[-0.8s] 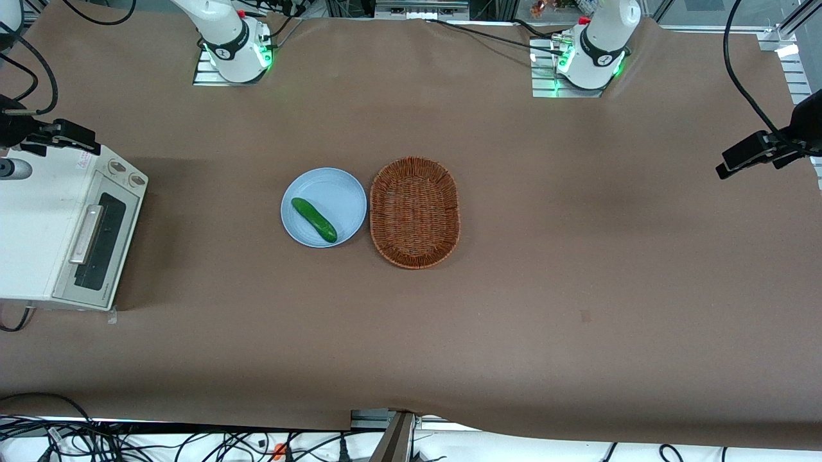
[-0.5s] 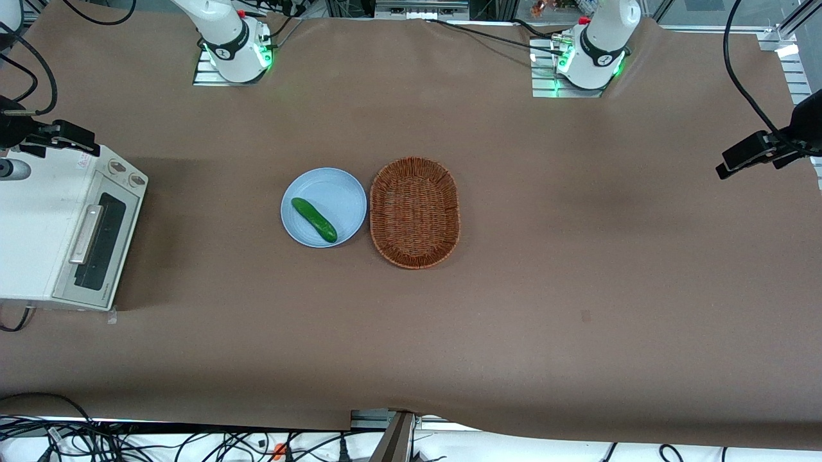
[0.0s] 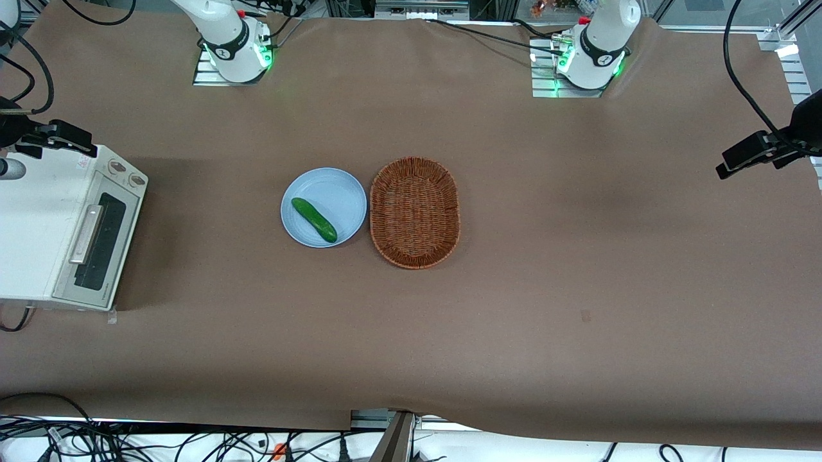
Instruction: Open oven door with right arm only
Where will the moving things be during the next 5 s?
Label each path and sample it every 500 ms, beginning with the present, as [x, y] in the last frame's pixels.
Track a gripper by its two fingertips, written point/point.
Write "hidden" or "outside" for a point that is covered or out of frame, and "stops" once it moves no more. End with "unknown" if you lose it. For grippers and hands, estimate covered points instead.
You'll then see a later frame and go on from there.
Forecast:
oven door: [96, 243] [96, 243] [96, 243] [96, 243] [96, 243] [96, 243] [96, 243] [96, 243] [102, 242] [120, 242] [139, 246]
gripper: [43, 154]/[93, 153] [46, 158]/[96, 157] [58, 166]/[106, 164] [79, 179]/[99, 180] [86, 233]/[86, 233] [79, 240]/[79, 240] [81, 236]/[82, 236] [82, 236]/[83, 236] [97, 238]/[98, 238] [136, 244]/[136, 244] [174, 255]/[175, 255]

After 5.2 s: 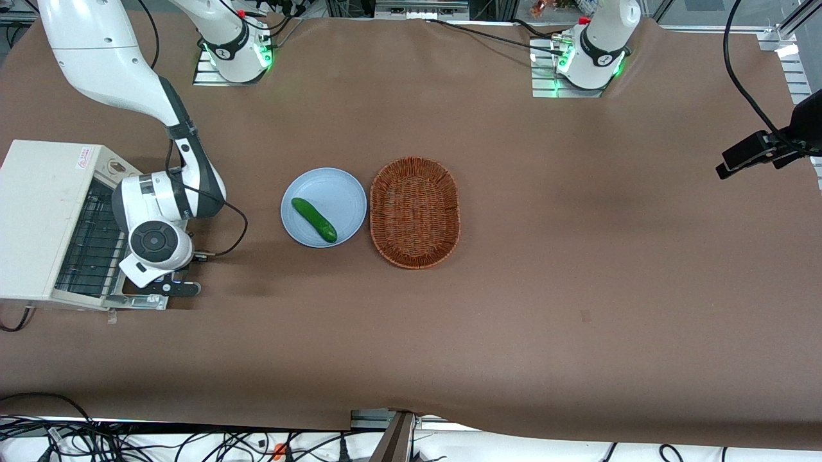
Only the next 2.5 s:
gripper: [181, 257]/[181, 258] [196, 253]/[196, 253] [209, 257]/[218, 257] [124, 219]/[165, 221] [65, 165]/[113, 171] [59, 160]/[106, 166]

